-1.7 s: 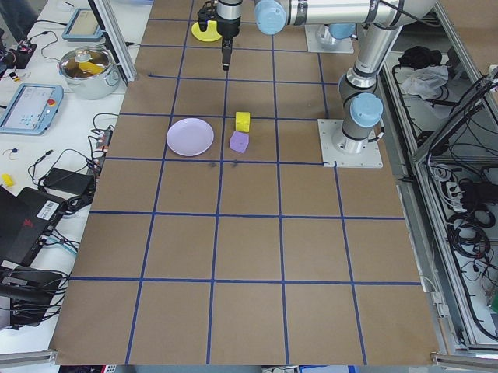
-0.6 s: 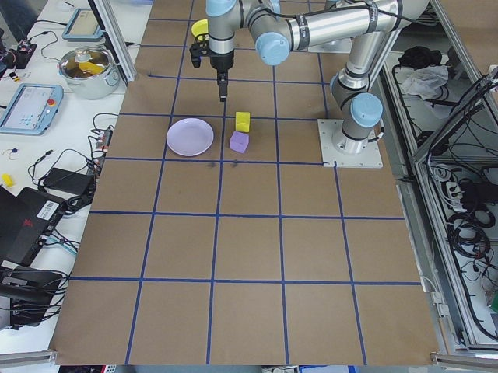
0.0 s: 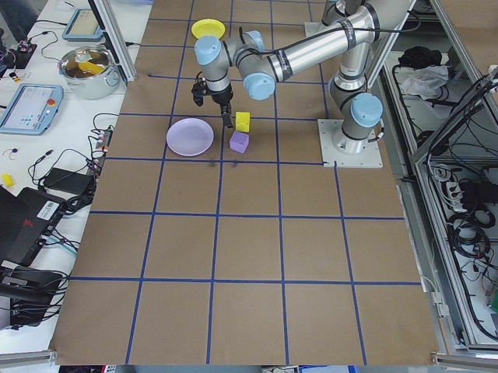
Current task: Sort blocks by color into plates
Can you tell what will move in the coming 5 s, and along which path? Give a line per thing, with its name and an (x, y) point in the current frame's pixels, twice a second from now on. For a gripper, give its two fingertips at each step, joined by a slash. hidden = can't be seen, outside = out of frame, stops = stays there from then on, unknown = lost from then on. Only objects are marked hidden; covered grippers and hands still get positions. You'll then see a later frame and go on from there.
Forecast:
purple block: (239, 141) (239, 141) (239, 141) (239, 141) (239, 141) (239, 141) (235, 139) (218, 132) (206, 130) (197, 131) (189, 133)
robot's left gripper: (230, 126)/(229, 109) (234, 136)/(233, 120) (235, 142)/(235, 125) (238, 144)/(239, 127) (239, 144)/(241, 134) (240, 140)/(240, 140) (241, 138)/(241, 135) (210, 126)/(210, 124) (188, 123)/(188, 119) (188, 129)/(188, 122) (187, 137)/(188, 120)

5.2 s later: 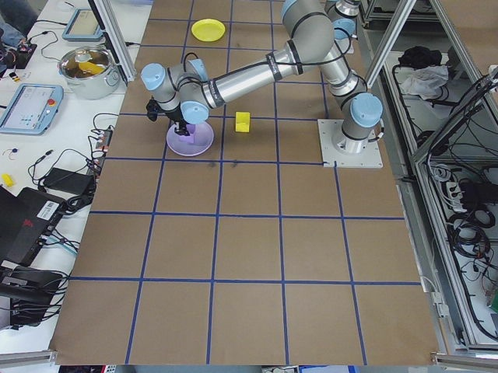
robot's left gripper: (187, 137)/(188, 119) (187, 128)/(188, 111) (200, 103)/(201, 87) (216, 116)/(219, 100) (232, 124)/(235, 109) (233, 126)/(235, 110) (232, 134)/(233, 118) (235, 133)/(234, 118) (233, 131)/(232, 115) (234, 124)/(232, 108) (235, 123)/(234, 107)

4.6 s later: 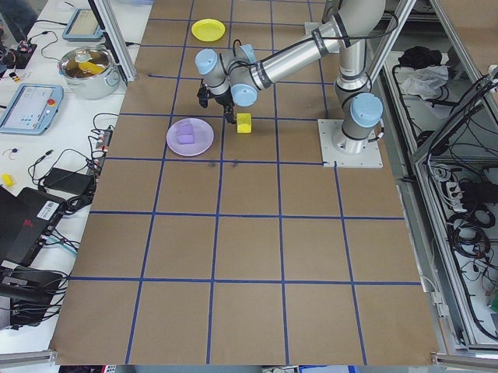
yellow block: (244, 123) (244, 123) (244, 123) (244, 120) (245, 110) (249, 92) (261, 59) (255, 60) (249, 61) (244, 62) (244, 62)
robot's left gripper: (234, 123)/(233, 107) (236, 123)/(235, 107) (242, 126)/(241, 113) (243, 123)/(243, 123) (243, 114)/(243, 113) (250, 80)/(250, 78) (260, 60)/(259, 58) (252, 60)/(251, 54) (250, 63)/(247, 48) stops

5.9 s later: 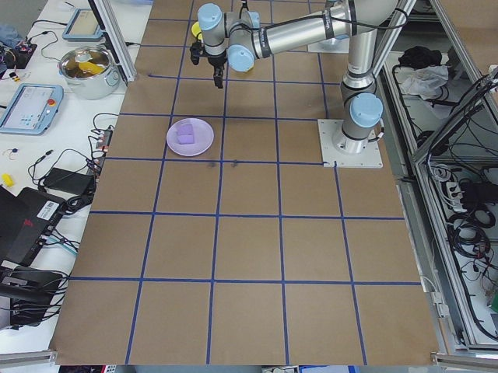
yellow block: (245, 61) (245, 61) (245, 61) (245, 61) (245, 61) (243, 61) (240, 59) (226, 31) (217, 20) (210, 21) (209, 23)
robot's left gripper: (221, 88)/(222, 72) (233, 72)/(234, 56) (239, 63)/(240, 47) (239, 63)/(240, 47) (240, 61)/(241, 45) (243, 62)/(242, 46) (242, 61)/(242, 44) (241, 60)/(241, 43) (241, 64)/(240, 48) (242, 69)/(241, 54) (242, 69)/(242, 54)
robot's right gripper: (245, 10)/(252, 0) (243, 36)/(253, 26) (245, 50)/(254, 38) (239, 59)/(248, 48) (241, 64)/(250, 53) (248, 62)/(248, 62) (238, 56)/(238, 56) (223, 24)/(223, 24) (214, 4)/(214, 4) (207, 10)/(207, 10) (208, 21)/(208, 11)

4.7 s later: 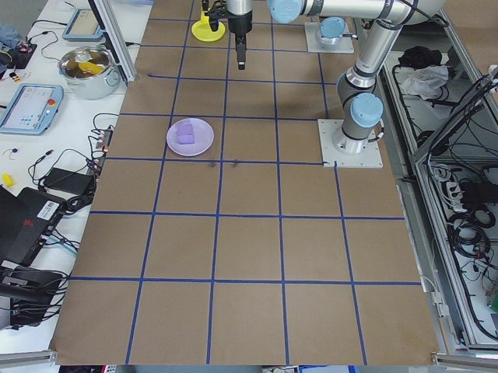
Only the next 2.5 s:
robot's right gripper: (207, 14)/(207, 12) (209, 22)/(209, 12) (209, 12)/(209, 2) outside outside outside

